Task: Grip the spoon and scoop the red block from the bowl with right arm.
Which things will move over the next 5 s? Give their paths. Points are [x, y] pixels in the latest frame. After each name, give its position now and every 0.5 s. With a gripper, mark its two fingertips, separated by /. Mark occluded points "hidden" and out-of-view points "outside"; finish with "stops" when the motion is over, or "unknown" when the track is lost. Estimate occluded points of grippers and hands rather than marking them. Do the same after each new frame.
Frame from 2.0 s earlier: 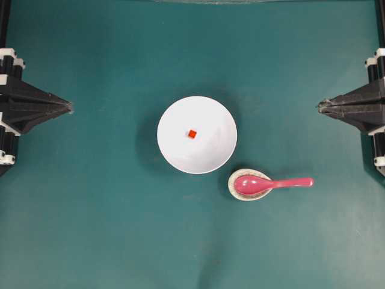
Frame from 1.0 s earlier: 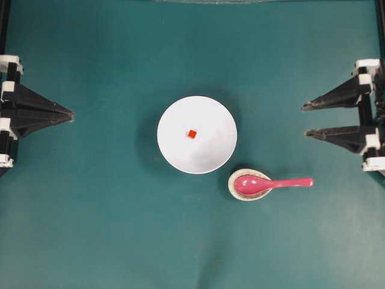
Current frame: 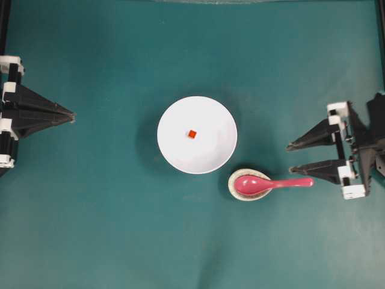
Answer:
robot's right gripper: [295, 177]/[290, 141] [283, 185]/[281, 151] [287, 195]/[285, 163] [285, 198]/[284, 166] [286, 196]/[285, 169] [283, 197]/[283, 171] [281, 194]/[282, 168] stops

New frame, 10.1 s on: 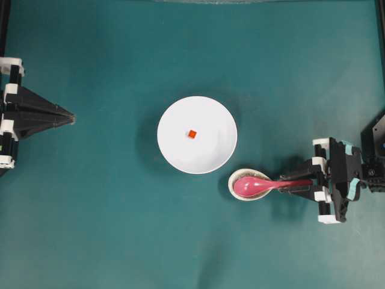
pink spoon: [269, 185] [269, 184] [269, 184] [269, 184] [269, 184] [269, 184] [269, 184] [269, 184] [268, 184] [259, 163] [250, 141]
robot's right gripper: [283, 194]/[282, 172] [284, 199]/[283, 168] [284, 199]/[283, 168] [284, 198]/[283, 167] [282, 200]/[279, 168] [283, 199]/[281, 171] [282, 197]/[280, 168] [281, 195]/[280, 170] [281, 193]/[280, 172] [281, 189]/[280, 167] [274, 168]/[273, 145]

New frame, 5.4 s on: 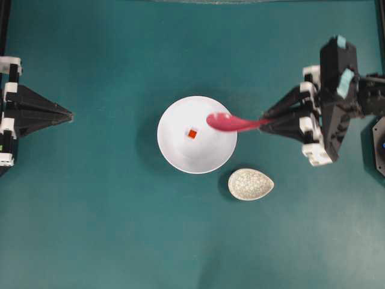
pink spoon: [242, 123] [236, 125] [230, 127] [227, 128] [220, 125] [220, 126] [213, 129] [208, 131] [201, 132] [196, 132] [195, 132]
small red block: [192, 134] [192, 134] [192, 134] [192, 134] [192, 134] [192, 134] [187, 138] [181, 138] [174, 137] [170, 135] [171, 135]
robot's right gripper: [262, 131]/[264, 109] [254, 128]/[254, 105] [241, 136]/[240, 114] [236, 132]/[236, 110] [228, 130]/[228, 108] [227, 131]/[227, 110] [219, 134]/[218, 112] [217, 137]/[215, 116] [207, 139]/[206, 117] [201, 138]/[200, 116] [200, 137]/[200, 116]

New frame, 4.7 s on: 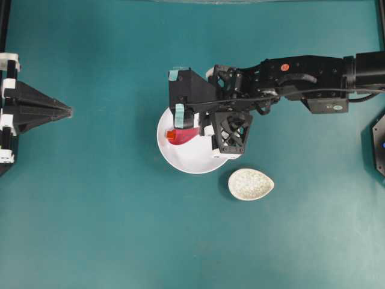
pink spoon: [195, 132] [195, 132] [196, 128] [196, 121] [215, 124] [221, 126] [218, 124] [221, 124] [222, 116] stops
small red block: [171, 135] [171, 135] [171, 130] [170, 120] [190, 121] [196, 124] [192, 121] [195, 122] [195, 113] stops
robot's right gripper: [200, 138]/[200, 116] [201, 137]/[200, 116] [204, 135]/[204, 113] [208, 128]/[209, 106] [228, 134]/[230, 112] [233, 136]/[235, 114] [230, 134]/[232, 111] [236, 134]/[237, 110] [237, 127]/[239, 102] stops

